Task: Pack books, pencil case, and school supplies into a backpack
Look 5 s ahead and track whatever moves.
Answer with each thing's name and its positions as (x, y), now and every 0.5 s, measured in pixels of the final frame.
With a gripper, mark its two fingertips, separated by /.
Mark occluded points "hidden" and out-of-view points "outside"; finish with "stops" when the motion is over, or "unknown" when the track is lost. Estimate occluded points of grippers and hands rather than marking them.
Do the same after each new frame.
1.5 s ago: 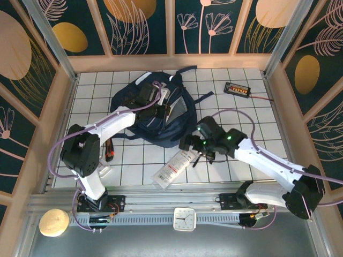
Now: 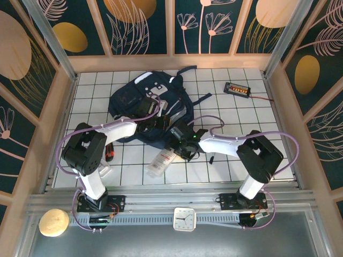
clear plastic pencil case: (167, 157) (165, 154) (163, 152) (186, 131) (202, 108) (182, 106) hidden hidden hidden hidden hidden
left gripper: (169, 122)/(168, 125) (169, 121)/(168, 124) (168, 121)/(167, 124) (168, 115)/(167, 118) (166, 110)/(165, 113) (166, 109)/(165, 112) (166, 108)/(165, 111) (163, 113)/(162, 117) (161, 119)/(158, 125) (154, 125)/(144, 141) (161, 118)/(151, 135)
right gripper: (169, 145)/(180, 156) (170, 144)/(177, 153) (170, 143)/(175, 149) (195, 125)/(199, 130) (208, 106)/(212, 111) (188, 102)/(191, 107) (174, 104)/(179, 112) (176, 110)/(184, 119) (181, 117)/(193, 126) (175, 118)/(187, 127) (174, 119)/(186, 128)

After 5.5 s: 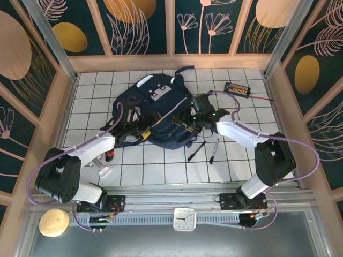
left gripper: (160, 116)/(150, 133) (160, 120)/(154, 130) (160, 119)/(158, 125) (161, 110)/(159, 118) (161, 109)/(159, 116) (162, 109)/(159, 117) (162, 109)/(160, 117) (156, 111)/(153, 120) (149, 115)/(146, 123) (141, 115)/(138, 123) (134, 112)/(130, 121)
right gripper: (173, 119)/(186, 128) (175, 117)/(186, 126) (175, 115)/(184, 122) (173, 112)/(178, 117) (172, 115)/(175, 119) (171, 119)/(174, 123) (169, 123)/(172, 127) (175, 123)/(178, 127) (184, 122)/(186, 126) (185, 120)/(186, 124) (180, 118)/(182, 122)

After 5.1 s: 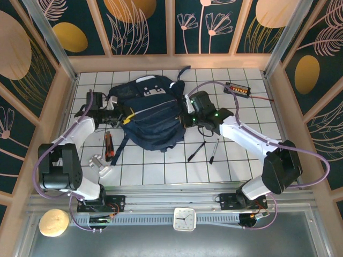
left gripper: (133, 112)/(129, 121) (128, 103)/(125, 111) (137, 109)/(134, 116) (149, 119)/(147, 124) (159, 127)/(156, 131) (158, 128)/(155, 131) (157, 128)/(155, 132) (160, 129)/(157, 133) (164, 130)/(160, 135) (169, 132)/(164, 137) (166, 128)/(163, 133)
right gripper: (180, 117)/(181, 122) (176, 119)/(178, 122) (174, 120)/(177, 123) (173, 121)/(175, 124) (172, 121)/(174, 125) (172, 121)/(175, 125) (173, 120)/(176, 124) (173, 120)/(177, 125) (173, 120)/(176, 125) (172, 120)/(176, 126) (175, 122)/(179, 128)

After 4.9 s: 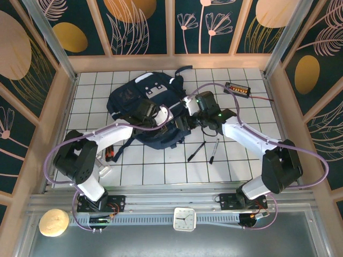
left gripper: (167, 129)/(163, 133) (163, 124)/(160, 128) (167, 122)/(163, 126) (170, 122)/(165, 128) (168, 124)/(164, 129) (166, 128)/(162, 133) (169, 134)/(165, 138) (170, 133)/(165, 138) (165, 132)/(161, 137) (163, 137)/(160, 140) (157, 147)/(153, 150)
right gripper: (176, 122)/(180, 128) (173, 122)/(176, 127) (170, 116)/(178, 124) (172, 121)/(179, 127) (174, 125)/(178, 130) (173, 129)/(177, 133) (176, 129)/(180, 134) (178, 128)/(181, 133) (188, 113)/(192, 117) (187, 107)/(191, 111) (186, 95)/(190, 98)

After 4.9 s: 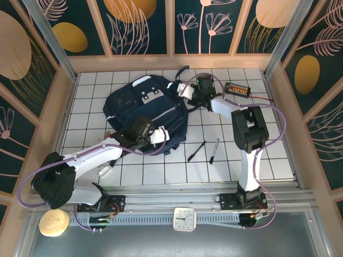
navy blue backpack: (147, 113) (147, 119) (147, 118) (147, 116) (152, 112) (153, 112) (154, 112) (153, 111) (151, 110) (149, 109) (148, 109)
left gripper: (156, 145)/(153, 149) (158, 150)/(154, 154) (146, 141)/(140, 149) (135, 132)/(127, 144) (133, 120)/(128, 128) (147, 114)/(143, 121) (156, 117)/(153, 122) (154, 126)/(151, 130) (153, 132)/(150, 137) stops
right gripper: (186, 101)/(189, 104) (187, 78)/(191, 83) (184, 89)/(190, 95) (180, 100)/(188, 106) (180, 109)/(189, 115) (183, 111)/(188, 117) (180, 116)/(183, 123) (173, 123)/(177, 130) (173, 119)/(178, 125) (178, 110)/(182, 116) (178, 111)/(182, 116)

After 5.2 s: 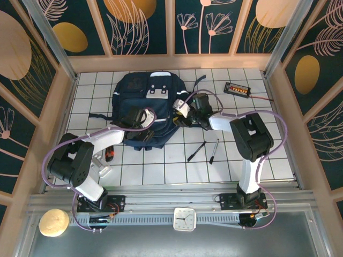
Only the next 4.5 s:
navy blue backpack: (148, 109) (147, 108) (146, 105) (146, 104) (153, 111) (152, 111) (148, 113) (146, 115) stops
left gripper: (153, 134)/(150, 139) (153, 134)/(150, 138) (155, 130)/(152, 134) (156, 130)/(153, 134) (160, 143)/(155, 149) (163, 139)/(159, 144) (155, 142)/(152, 146) (153, 146)/(149, 150) stops
right gripper: (174, 119)/(177, 124) (173, 115)/(177, 120) (174, 109)/(177, 113) (175, 103)/(178, 108) (179, 109)/(186, 116) (177, 114)/(185, 122) (176, 109)/(184, 115) (182, 106)/(187, 111) (176, 111)/(181, 117) (170, 116)/(176, 122)

